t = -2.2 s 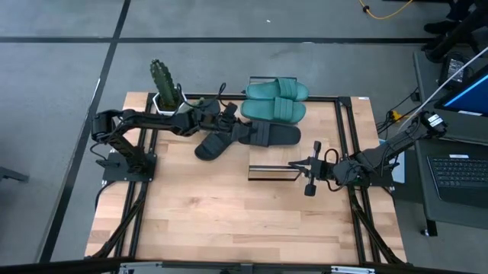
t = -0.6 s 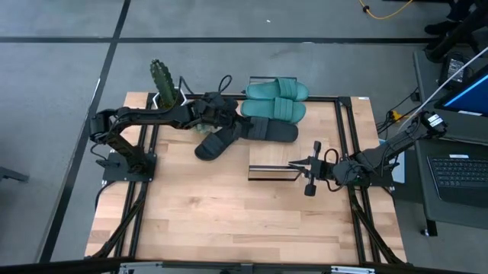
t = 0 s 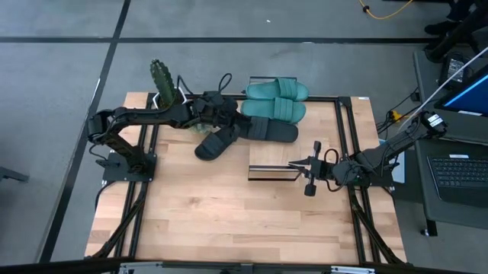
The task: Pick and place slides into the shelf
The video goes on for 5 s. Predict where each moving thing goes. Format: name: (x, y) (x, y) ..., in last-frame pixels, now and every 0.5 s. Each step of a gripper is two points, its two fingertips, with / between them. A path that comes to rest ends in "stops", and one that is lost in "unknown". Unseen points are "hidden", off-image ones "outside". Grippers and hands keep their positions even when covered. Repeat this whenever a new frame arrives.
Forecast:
black slide sandal: (267, 129) (267, 129) (267, 129) (268, 131) (270, 132) (271, 132) (272, 132) (273, 132) (274, 131) stops
robot's left gripper: (250, 120)/(252, 124) (246, 123)/(246, 130) (248, 128)/(246, 134) (255, 126)/(253, 131) (257, 129)/(255, 134) (259, 129)/(257, 135) (258, 123)/(257, 128) (261, 123)/(259, 129) (262, 121)/(261, 126) (262, 124)/(262, 126) (263, 127)/(263, 127)

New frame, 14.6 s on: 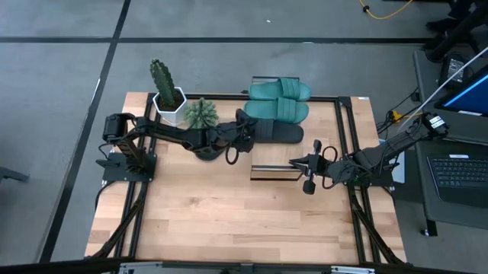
robot's left gripper: (258, 120)/(257, 125) (256, 122)/(255, 126) (252, 117)/(252, 120) (233, 107)/(234, 112) (216, 126)/(219, 130) (211, 148)/(215, 151) (211, 153)/(215, 156) (212, 154)/(215, 157) (208, 156)/(210, 157) (208, 152)/(210, 152) (208, 149)/(210, 148)

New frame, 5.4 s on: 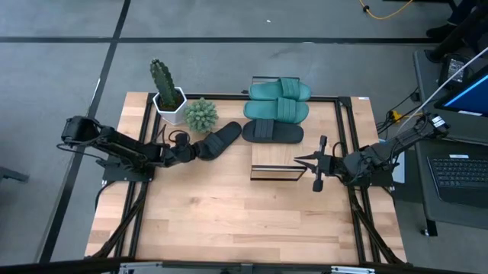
black slide sandal: (218, 142) (218, 142) (218, 141) (219, 140) (219, 140) (222, 141) (216, 134) (210, 123) (213, 124) (224, 132) (241, 143)
robot's left gripper: (206, 147)/(208, 146) (207, 147)/(209, 146) (207, 146)/(209, 145) (206, 144)/(208, 143) (209, 141)/(209, 141) (215, 146)/(215, 146) (210, 140)/(210, 140) (201, 133)/(201, 133) (201, 128)/(201, 128) (208, 139)/(208, 139) (224, 147)/(224, 147)

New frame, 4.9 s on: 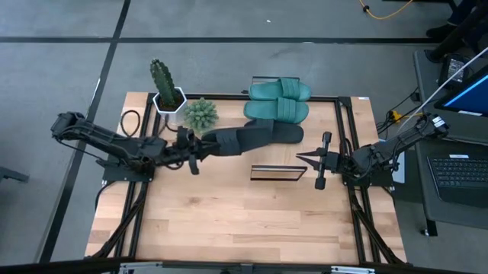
black slide sandal: (236, 141) (257, 150) (265, 151) (266, 153) (268, 152) (272, 153) stops
robot's left gripper: (219, 145)/(219, 145) (239, 150)/(239, 150) (250, 151)/(250, 151) (251, 151)/(251, 151) (253, 149)/(253, 149) (258, 152)/(258, 152) stops

